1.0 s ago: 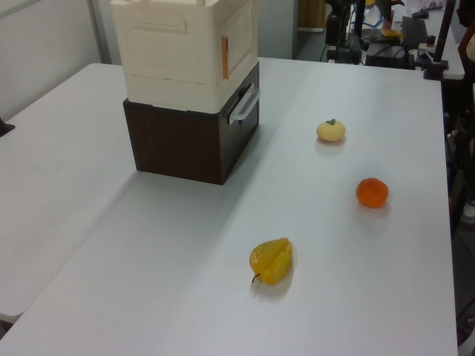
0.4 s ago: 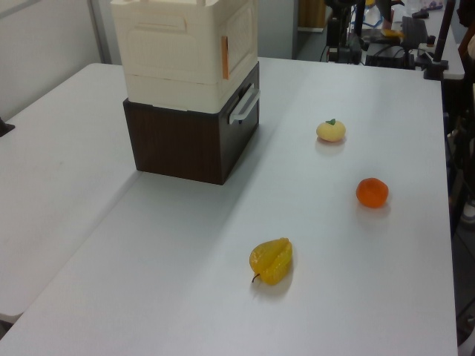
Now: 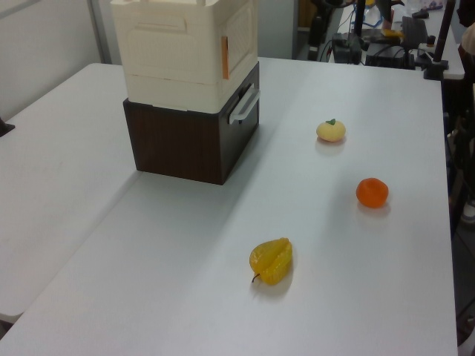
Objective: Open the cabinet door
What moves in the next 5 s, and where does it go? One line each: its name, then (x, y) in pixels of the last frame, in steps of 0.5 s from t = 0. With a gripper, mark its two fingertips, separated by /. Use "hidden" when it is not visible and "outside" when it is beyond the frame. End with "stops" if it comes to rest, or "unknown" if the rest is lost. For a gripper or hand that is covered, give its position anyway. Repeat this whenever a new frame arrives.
cream cabinet door with wooden handle: (237, 42) (237, 42) (237, 42) (237, 42) (237, 42) (237, 42) (238, 42) (242, 42) (248, 42) (255, 42) (259, 42)
gripper: (319, 44)/(311, 60) (269, 46)/(260, 62) (245, 43)/(233, 55) (235, 49)/(230, 55) (235, 50)/(231, 55) (228, 46)/(224, 52) (228, 48)/(224, 52) (233, 51)/(231, 53) (251, 55)/(249, 57) (277, 46)/(267, 60) (283, 6)/(272, 19)

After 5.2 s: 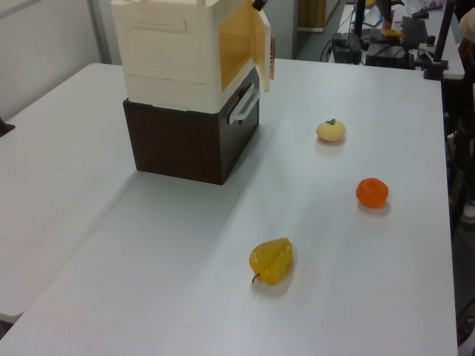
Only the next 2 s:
cream cabinet door with wooden handle: (260, 42) (270, 40) (286, 36) (298, 30) (301, 27)
gripper: outside/(257, 9) (263, 24)/(251, 37) (299, 30)/(287, 45) (313, 54)/(302, 70) (333, 60)/(323, 76)

